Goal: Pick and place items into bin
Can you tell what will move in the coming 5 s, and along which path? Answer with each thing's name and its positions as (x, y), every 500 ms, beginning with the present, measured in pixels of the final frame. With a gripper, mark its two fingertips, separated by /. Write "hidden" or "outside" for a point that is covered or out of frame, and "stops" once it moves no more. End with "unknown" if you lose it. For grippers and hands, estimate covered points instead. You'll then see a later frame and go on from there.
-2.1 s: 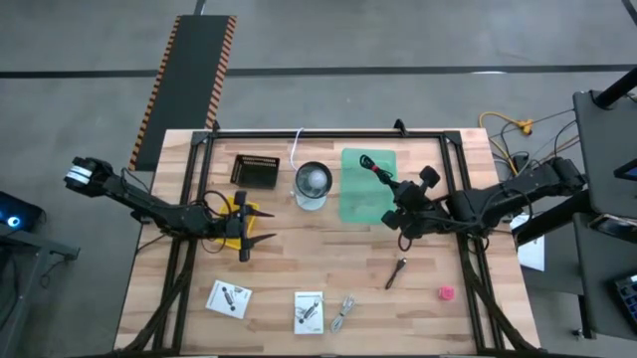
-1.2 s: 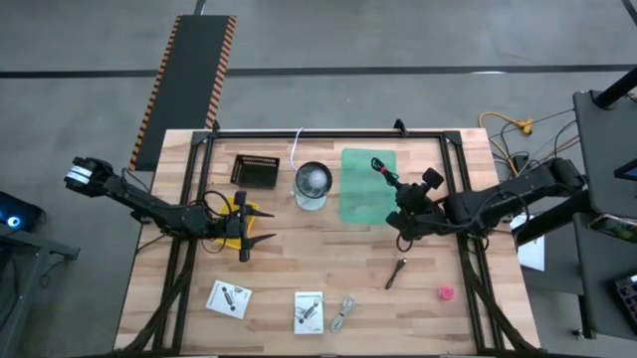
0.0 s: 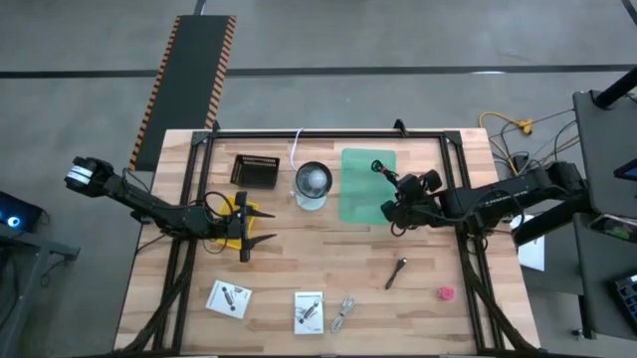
black cable with red tie: (387, 174) (379, 173) (368, 174) (359, 177) (357, 180) (354, 185) (353, 188) stops
robot's right gripper: (395, 183)/(395, 183) (386, 182)/(386, 182) (375, 184)/(375, 184) (367, 186)/(367, 186) (364, 189)/(364, 189) (361, 194)/(362, 194) (356, 206)/(356, 205) (354, 208)/(358, 203) (348, 206)/(353, 199) (367, 206)/(371, 200) (397, 206)/(401, 201)

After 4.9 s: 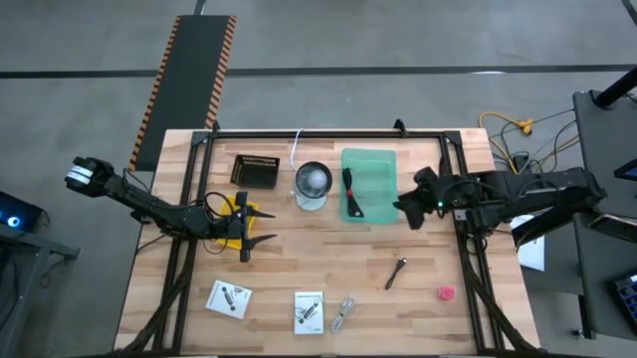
robot's right gripper: (394, 205)/(398, 200) (409, 216)/(415, 212) (413, 221)/(419, 217) (418, 224)/(425, 219) (414, 223)/(423, 218) (415, 224)/(423, 220) (416, 225)/(421, 223) (417, 225)/(418, 225) (418, 227)/(418, 227) stops

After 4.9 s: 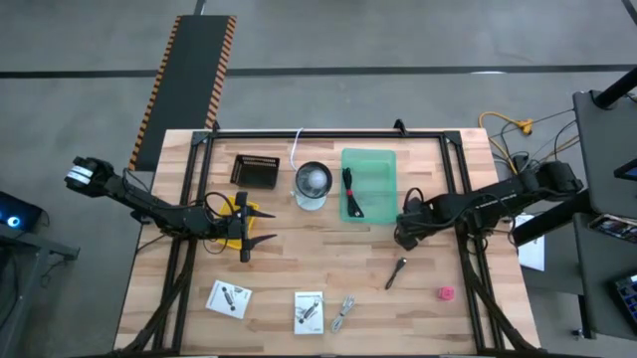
white bundled cable: hidden hidden (408, 211) (403, 204) (397, 194) (389, 192) (385, 187) (380, 183) (372, 182) (373, 175) (377, 167)
robot's right gripper: (417, 230)/(417, 230) (414, 229)/(414, 228) (411, 227)/(412, 227) (405, 217)/(405, 216) (396, 204)/(396, 204) (389, 208)/(389, 208) (384, 197)/(384, 196) (380, 193)/(380, 193) (377, 189)/(377, 189) (368, 185)/(368, 185) (375, 172)/(376, 172)

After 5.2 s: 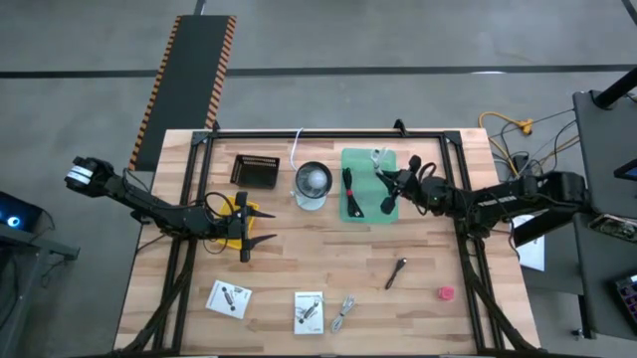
white bundled cable: (378, 163) (371, 151) (371, 145) (361, 151) (357, 150) hidden hidden (370, 161) hidden hidden hidden
robot's right gripper: (375, 172)/(376, 171) (372, 162)/(372, 161) (380, 158)/(380, 158) (367, 161)/(367, 161) (367, 163)/(367, 162) (371, 166)/(371, 165) (374, 171)/(374, 171) stops

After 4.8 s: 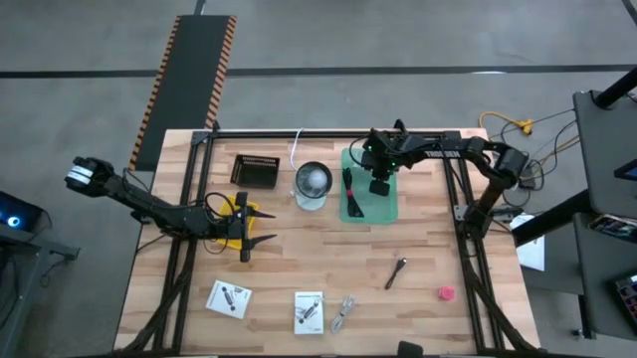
robot's right gripper: (374, 175)/(374, 174) (373, 177)/(375, 171) (374, 174)/(378, 166) (367, 186)/(371, 178) (368, 214)/(370, 205) (382, 242)/(381, 232) (399, 275)/(394, 265) (401, 282)/(397, 273) (400, 281)/(397, 273) (392, 277)/(390, 271) (388, 281)/(385, 272)

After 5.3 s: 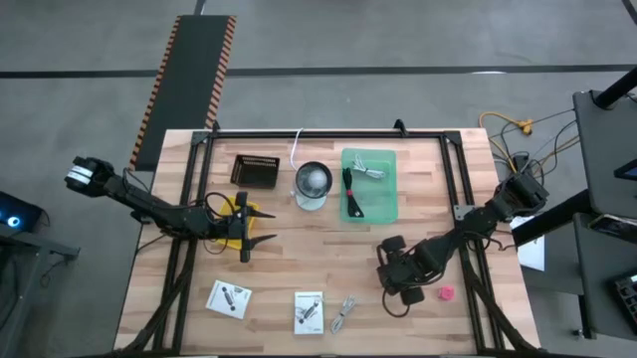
robot's left gripper: (276, 217)/(276, 233) (276, 217)/(276, 233) (274, 216)/(275, 232) (267, 215)/(267, 217) (260, 213)/(260, 213) (261, 214)/(261, 214) (259, 211)/(259, 212) (254, 205)/(254, 205) (247, 208)/(247, 208) stops

